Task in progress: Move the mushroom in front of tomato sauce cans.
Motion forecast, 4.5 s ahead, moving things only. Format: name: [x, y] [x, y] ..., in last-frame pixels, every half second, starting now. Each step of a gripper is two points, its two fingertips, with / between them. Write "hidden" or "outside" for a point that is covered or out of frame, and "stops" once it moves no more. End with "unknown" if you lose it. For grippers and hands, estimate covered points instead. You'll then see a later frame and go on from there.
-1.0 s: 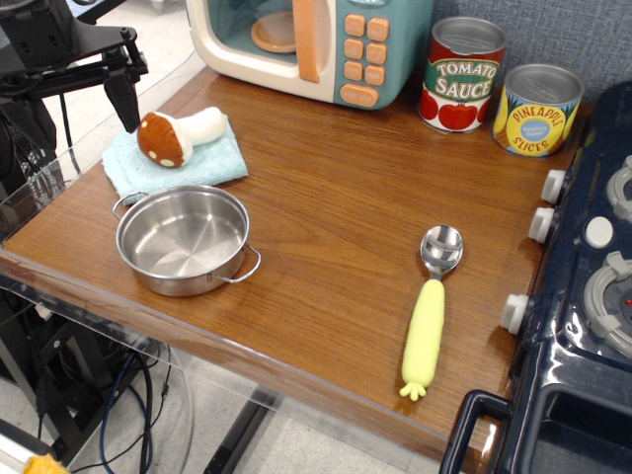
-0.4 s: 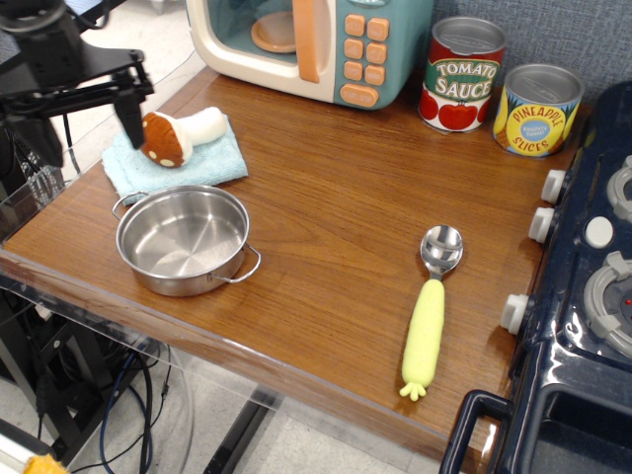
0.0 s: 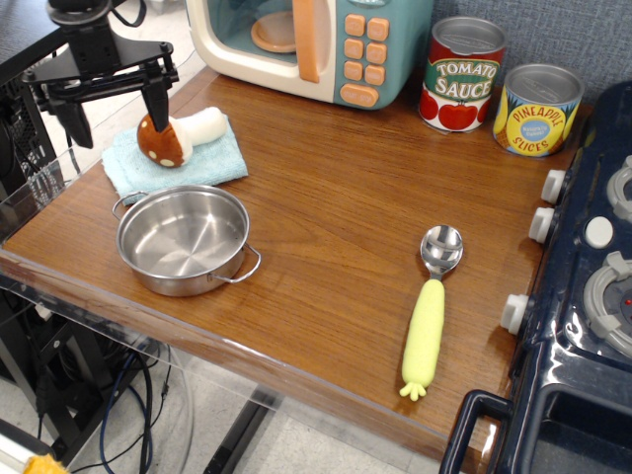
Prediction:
brown and white plush mushroom: [179, 136] [181, 137] [183, 137] [202, 119] [232, 89] [360, 109] [452, 137] [463, 153] [473, 169] [473, 169]
black robot gripper: [85, 146]/[161, 129] [110, 147]/[170, 133] [135, 148]/[180, 136] [162, 127]/[201, 118] [191, 93]/[231, 86] [318, 113]/[359, 107] [411, 136]/[453, 135] [416, 148]/[472, 149] [421, 160]/[491, 163] [415, 114]/[496, 116]

